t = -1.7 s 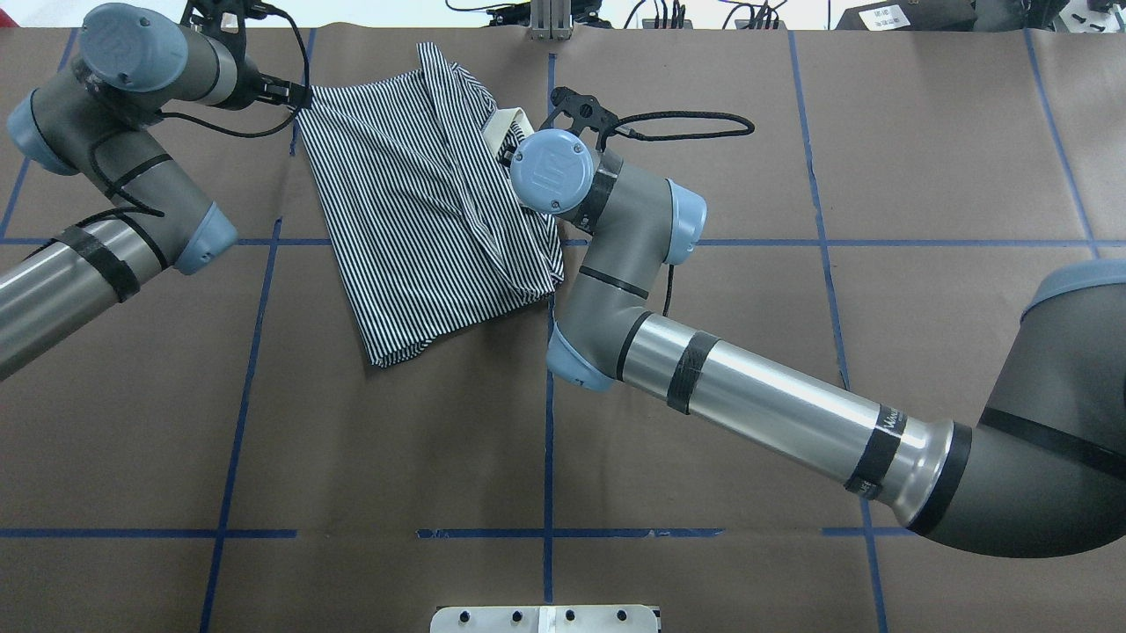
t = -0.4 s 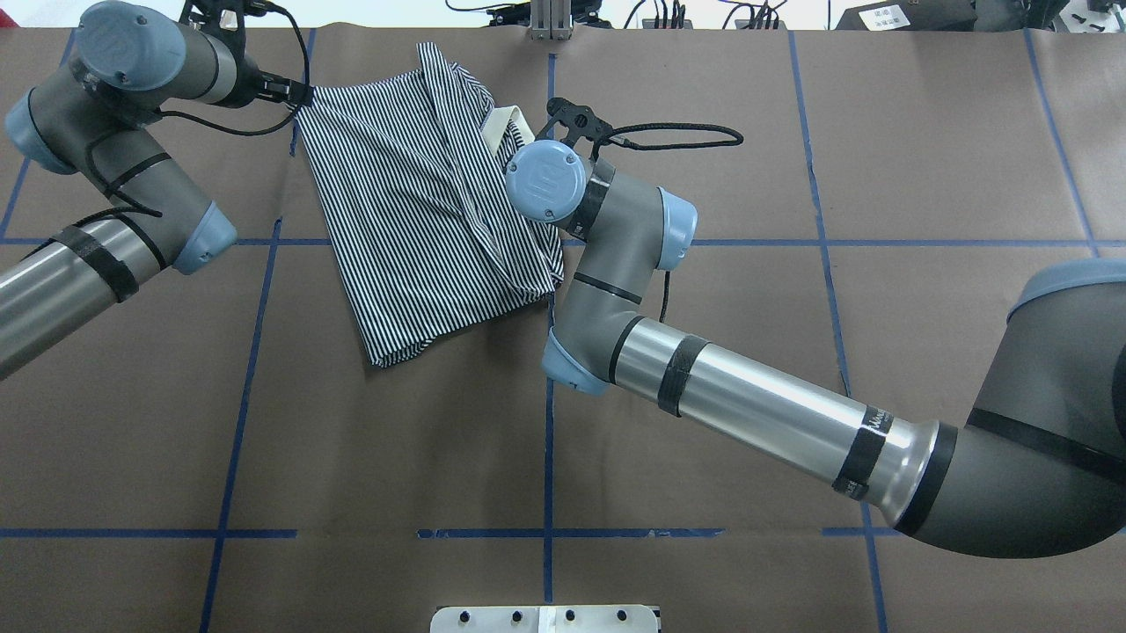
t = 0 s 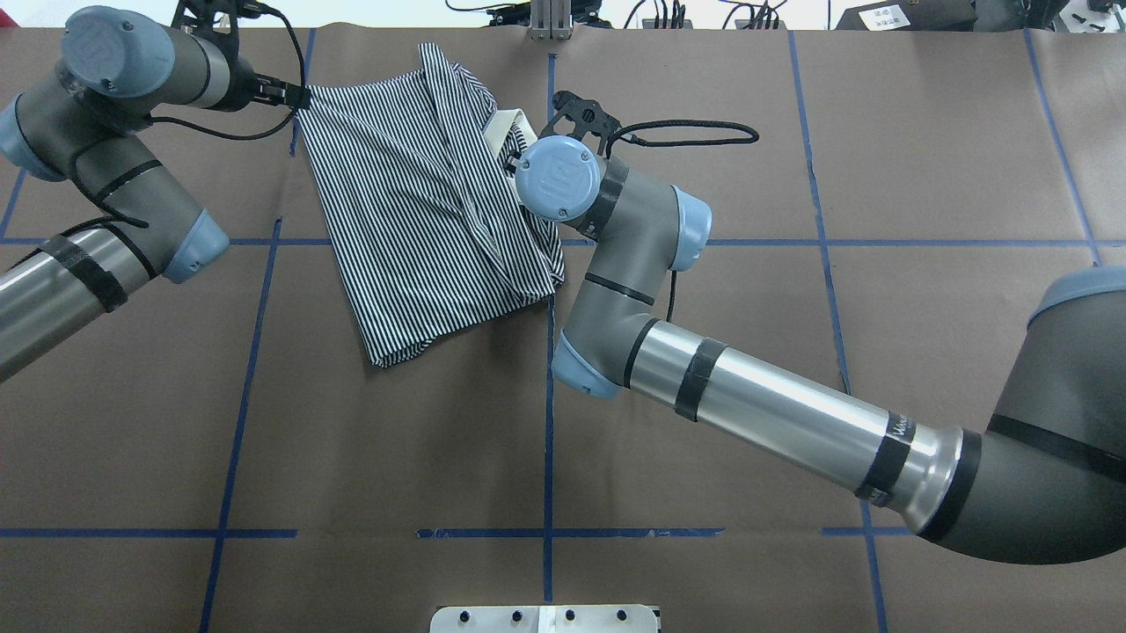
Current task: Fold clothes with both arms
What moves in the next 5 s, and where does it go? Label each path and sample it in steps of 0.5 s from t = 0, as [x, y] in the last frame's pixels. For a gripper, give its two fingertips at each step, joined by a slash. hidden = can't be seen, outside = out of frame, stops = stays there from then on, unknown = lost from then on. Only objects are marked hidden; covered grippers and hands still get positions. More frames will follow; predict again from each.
black-and-white striped shirt: [429, 206] [483, 224] [525, 245] [542, 255] stops
robot's right gripper: [548, 184]/[551, 185] [600, 218]/[603, 219] [651, 268]/[654, 269] [672, 279]/[676, 281] [667, 280]/[695, 292] [646, 276]/[710, 288] [618, 258]/[684, 275] [597, 257]/[666, 270] [593, 300]/[663, 287] [584, 356]/[643, 324] [588, 386]/[631, 351]

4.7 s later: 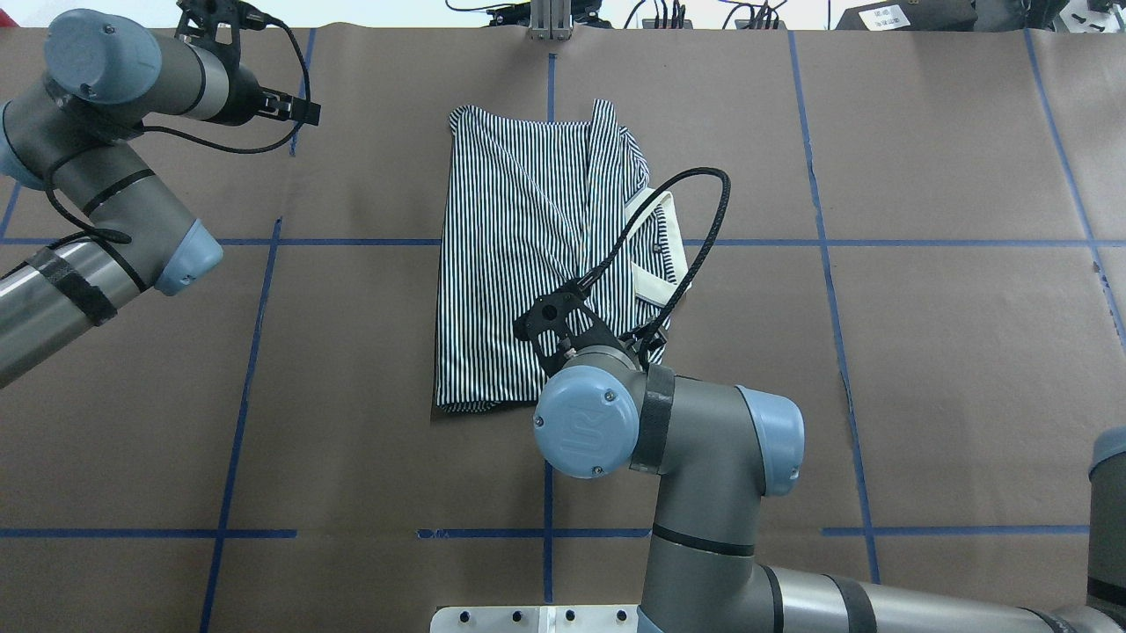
robot's right gripper: [585, 371]/[637, 334] [591, 393]/[627, 362] [593, 399]/[623, 372] [597, 397]/[620, 377] [602, 396]/[620, 380] [609, 385]/[610, 384] [636, 377]/[637, 376] [682, 386]/[683, 386] [685, 394]/[691, 389] [652, 370]/[694, 342] [628, 332]/[668, 306]

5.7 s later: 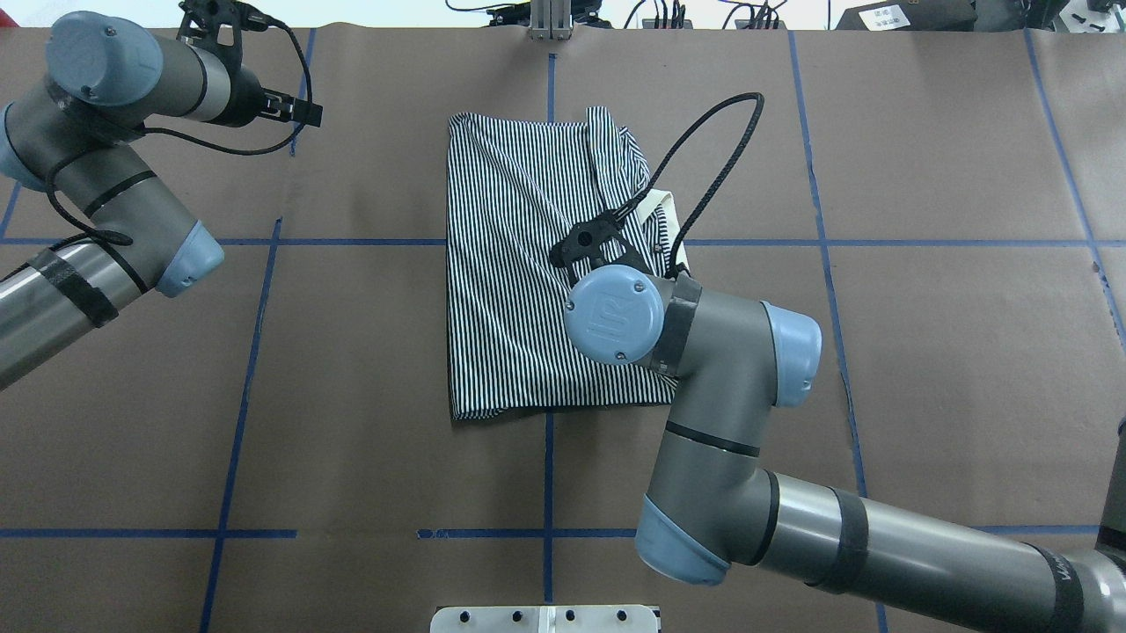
robot's left gripper: [260, 103]/[318, 117] [260, 102]/[318, 117] [260, 103]/[318, 118] [260, 102]/[318, 117] [261, 103]/[319, 117] [260, 102]/[318, 117] [267, 94]/[325, 110] [270, 91]/[329, 107] [273, 102]/[330, 118] [266, 120]/[322, 134] [270, 127]/[326, 138]
robot's right gripper: [625, 317]/[660, 294] [609, 303]/[635, 287] [615, 304]/[634, 292] [635, 296]/[635, 296] [675, 272]/[675, 272] [713, 264]/[732, 250] [717, 257]/[774, 216] [720, 254]/[778, 213] [718, 248]/[776, 206] [676, 239]/[735, 197] [601, 210]/[655, 172]

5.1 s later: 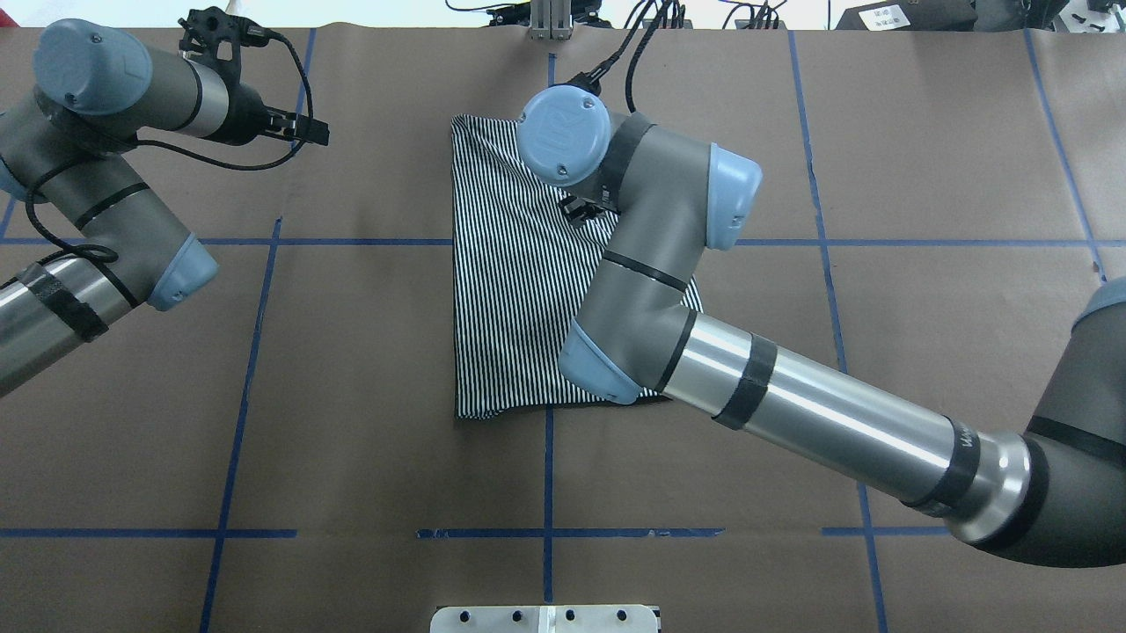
robot's left gripper: [275, 131]/[331, 142] [283, 141]/[339, 150] [288, 148]/[344, 156] [291, 151]/[347, 159] [295, 155]/[351, 162] [298, 154]/[353, 160] [299, 153]/[355, 159] [305, 153]/[360, 159] [337, 173]/[392, 174] [386, 265]/[441, 256] [442, 342]/[474, 324]
robot's right gripper: [591, 202]/[643, 166] [610, 193]/[648, 163] [624, 202]/[651, 181] [624, 215]/[641, 201] [632, 210]/[632, 210] [659, 198]/[659, 198] [707, 210]/[709, 209] [678, 193]/[716, 170] [690, 201]/[757, 189] [740, 267]/[797, 281] [732, 297]/[776, 333]

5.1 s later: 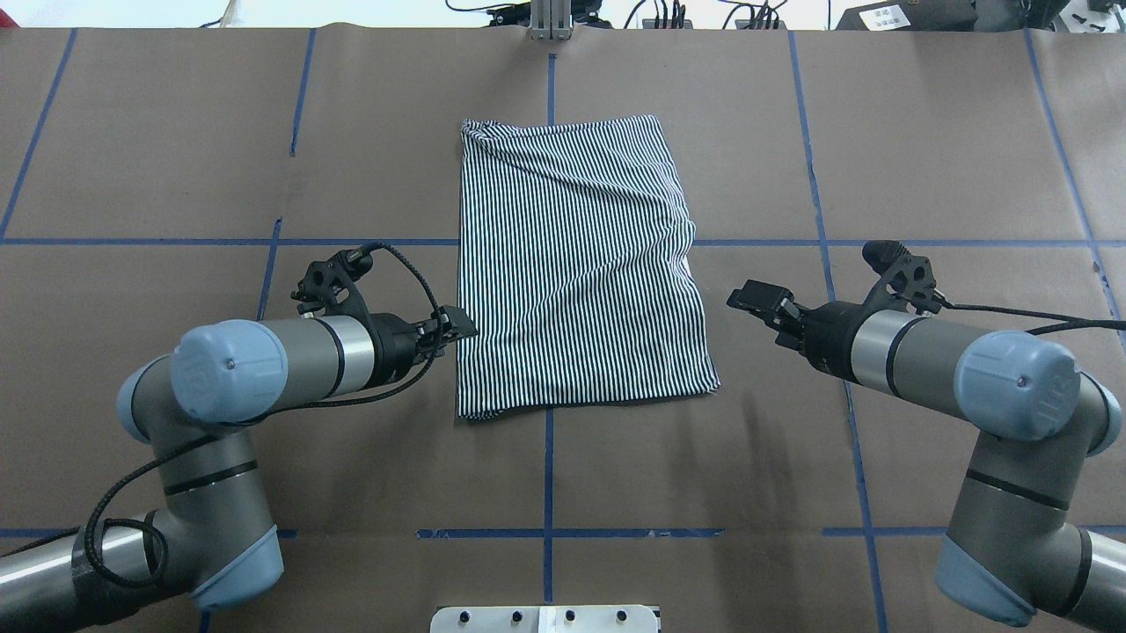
robot's left gripper: [445, 362]/[475, 343] [454, 400]/[483, 382] [456, 412]/[485, 394] [456, 416]/[486, 397] [463, 424]/[491, 408] [471, 420]/[490, 410] [463, 415]/[489, 399] [460, 414]/[486, 398] [470, 406]/[476, 403] stops
robot's right gripper: [728, 299]/[770, 337] [726, 298]/[767, 338] [726, 298]/[767, 338] [726, 298]/[767, 338] [726, 297]/[767, 338] [727, 298]/[768, 338] [728, 296]/[769, 336] [728, 296]/[768, 337] [728, 297]/[769, 337] [705, 310]/[749, 350] [637, 353]/[687, 389]

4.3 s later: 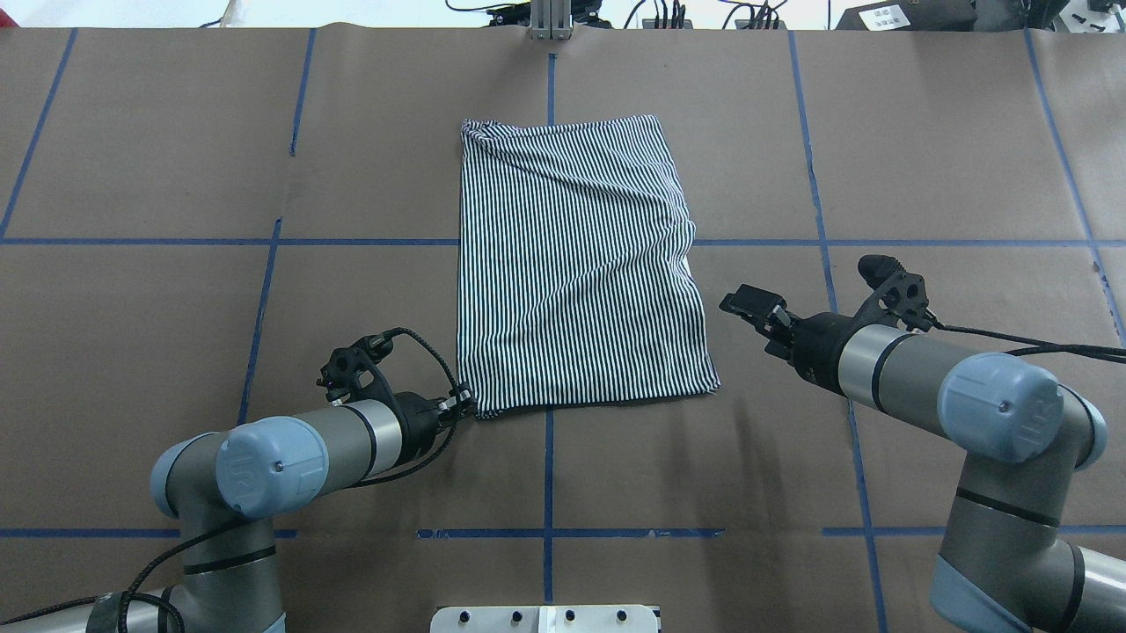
robot's left gripper: [472, 404]/[473, 404] [472, 402]/[473, 401] [476, 399]/[477, 398] [479, 383]/[480, 383] stops
robot's right gripper: [723, 302]/[765, 342] [663, 336]/[711, 375] [618, 360]/[669, 395] [612, 341]/[661, 375] [606, 317]/[651, 349] [609, 335]/[652, 364] [617, 342]/[659, 371] [622, 344]/[664, 372] [626, 347]/[663, 372] [628, 351]/[661, 373] [634, 357]/[652, 370]

